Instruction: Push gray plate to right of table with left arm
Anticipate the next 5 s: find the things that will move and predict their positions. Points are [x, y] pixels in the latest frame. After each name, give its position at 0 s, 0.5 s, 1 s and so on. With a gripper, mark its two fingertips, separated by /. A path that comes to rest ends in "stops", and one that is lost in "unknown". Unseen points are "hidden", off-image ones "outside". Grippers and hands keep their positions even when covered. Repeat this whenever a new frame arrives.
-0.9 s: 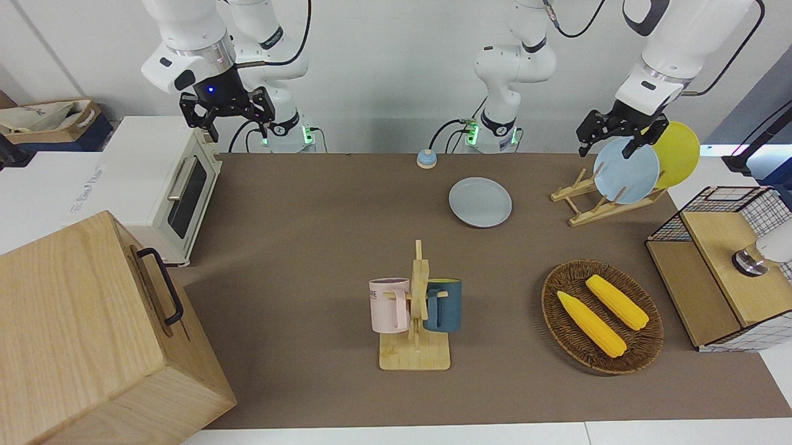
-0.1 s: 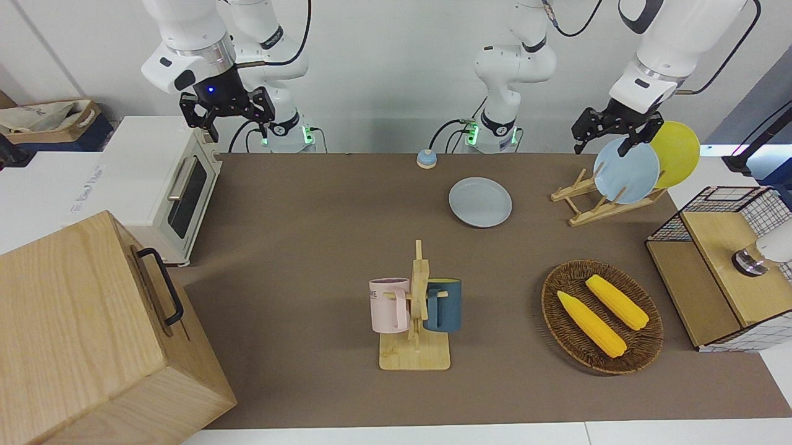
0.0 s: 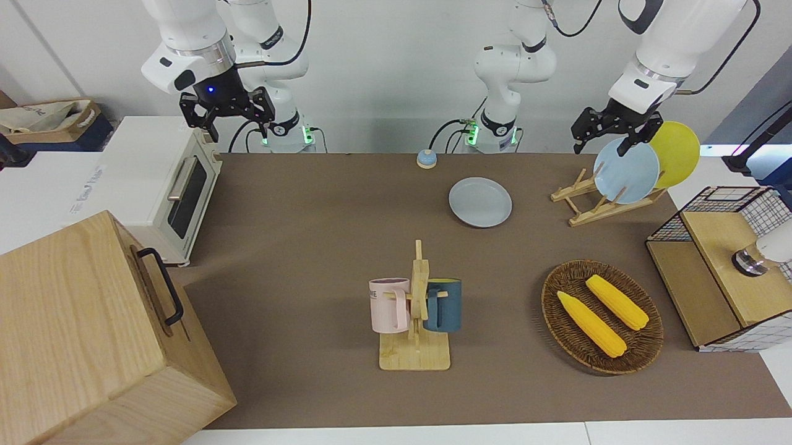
gray plate: [480, 201] [480, 201] [480, 201] [480, 201] [480, 201] [480, 202] [481, 203] [481, 205] [481, 207] [465, 211] [429, 211]
robot's left gripper: [578, 151]/[618, 153] [568, 155]/[606, 158] [540, 168]/[574, 169] [520, 186]/[552, 185] [513, 197]/[542, 195] [504, 202]/[533, 201] [498, 208]/[525, 207] [506, 211]/[514, 210] [508, 210]/[511, 210] [492, 210]/[494, 210] [458, 210]/[460, 210]

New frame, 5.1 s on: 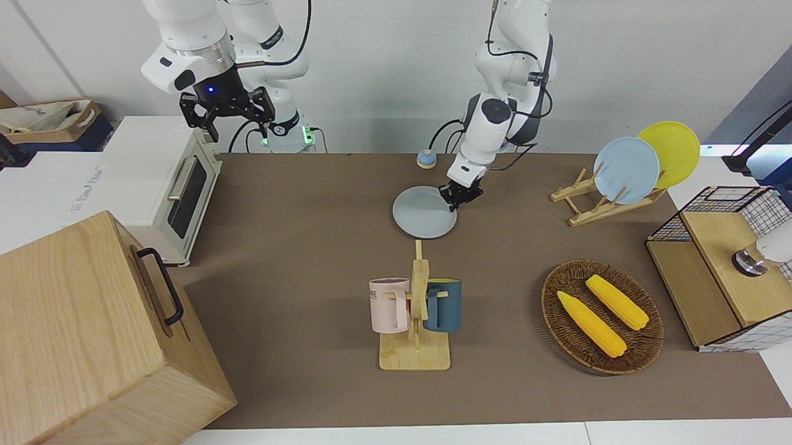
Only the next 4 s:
gray plate: [424, 211] [386, 213] [347, 215] [311, 216] stops
robot's left gripper: [452, 210]/[453, 210] [399, 209]/[400, 209] [359, 211]/[360, 210] [339, 211]/[340, 211] [331, 212]/[353, 209] [353, 214]/[380, 211] [407, 206]/[438, 204] [467, 203]/[499, 204] [523, 195]/[558, 197]

